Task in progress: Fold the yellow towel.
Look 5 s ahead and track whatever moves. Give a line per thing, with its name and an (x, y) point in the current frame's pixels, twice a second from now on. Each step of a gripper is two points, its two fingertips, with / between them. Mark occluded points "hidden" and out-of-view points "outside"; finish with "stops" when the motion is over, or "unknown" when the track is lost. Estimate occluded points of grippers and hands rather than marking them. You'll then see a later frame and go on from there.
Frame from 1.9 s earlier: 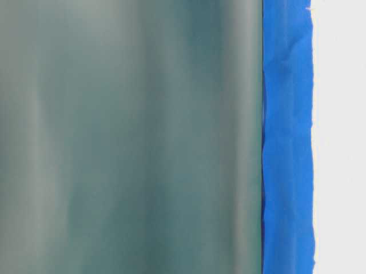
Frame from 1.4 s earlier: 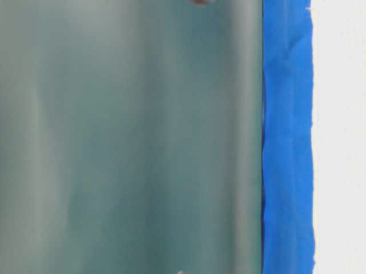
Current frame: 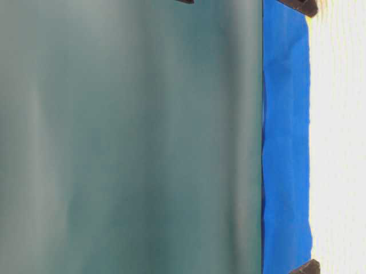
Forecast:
yellow striped towel: (338, 137) (333, 135) (342, 134) (350, 132) (358, 132) (364, 134) (364, 134) (364, 134) (364, 134) (364, 134) (364, 138)
left gripper: (317, 263)/(315, 261) (311, 271)/(307, 269) outside outside outside outside outside outside outside outside outside
right gripper: (317, 11)/(313, 16) (305, 13)/(300, 17) outside outside outside outside outside outside outside outside outside

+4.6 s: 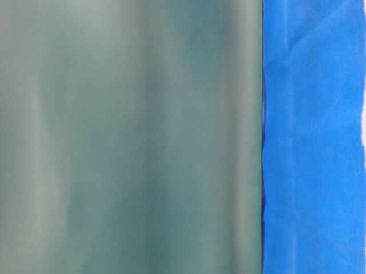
yellow striped towel: (364, 134) (364, 139) (337, 138) (309, 137) (298, 142) (297, 150) (303, 102) (303, 64) (302, 41) (310, 36) (316, 81)
left gripper: outside outside outside outside outside (263, 235)/(257, 228) (266, 108)/(258, 101) (262, 26)/(253, 22) (257, 0)/(248, 0) (286, 13)/(277, 11) (364, 75)/(357, 68)
right gripper: outside outside outside outside outside (221, 49)/(217, 53) (211, 82)/(207, 86) (208, 96)/(204, 99) (212, 86)/(208, 90) (219, 73)/(215, 77) (241, 114)/(237, 118)

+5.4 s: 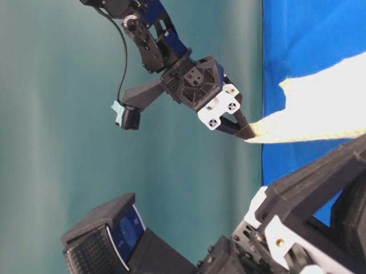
yellow striped towel: (323, 106) (325, 114) (327, 122) (328, 126) (328, 126) (328, 126) (328, 126) (327, 126) (326, 125) (325, 124) (331, 123)
left gripper: (365, 131)/(365, 123) (327, 156)/(321, 147) (286, 182)/(275, 172) (263, 190)/(251, 182) (253, 186)/(245, 180) (253, 176)/(248, 172) (286, 165)/(283, 161) (295, 163)/(292, 159) (297, 163)/(294, 160) (302, 168)/(299, 163) (323, 178)/(318, 172)
right gripper: (254, 135)/(250, 139) (245, 118)/(240, 121) (234, 100)/(229, 104) (236, 88)/(231, 92) (247, 81)/(242, 85) (264, 81)/(259, 85) (291, 97)/(288, 101) (296, 98)/(292, 102) (295, 92)/(290, 97) (294, 85)/(290, 90) (307, 76)/(301, 82)

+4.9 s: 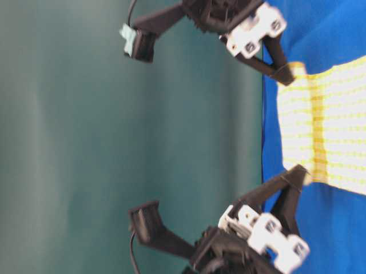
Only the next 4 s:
yellow striped towel: (325, 124) (342, 121) (349, 123) stops
left gripper: (306, 171)/(302, 166) (353, 191)/(349, 185) (363, 200)/(362, 193) (365, 208)/(365, 194) (303, 267)/(297, 260) outside outside outside outside
right gripper: (294, 79)/(289, 84) (336, 66)/(330, 72) (360, 50)/(359, 57) (365, 38)/(365, 53) (289, 7)/(281, 14) outside outside outside outside

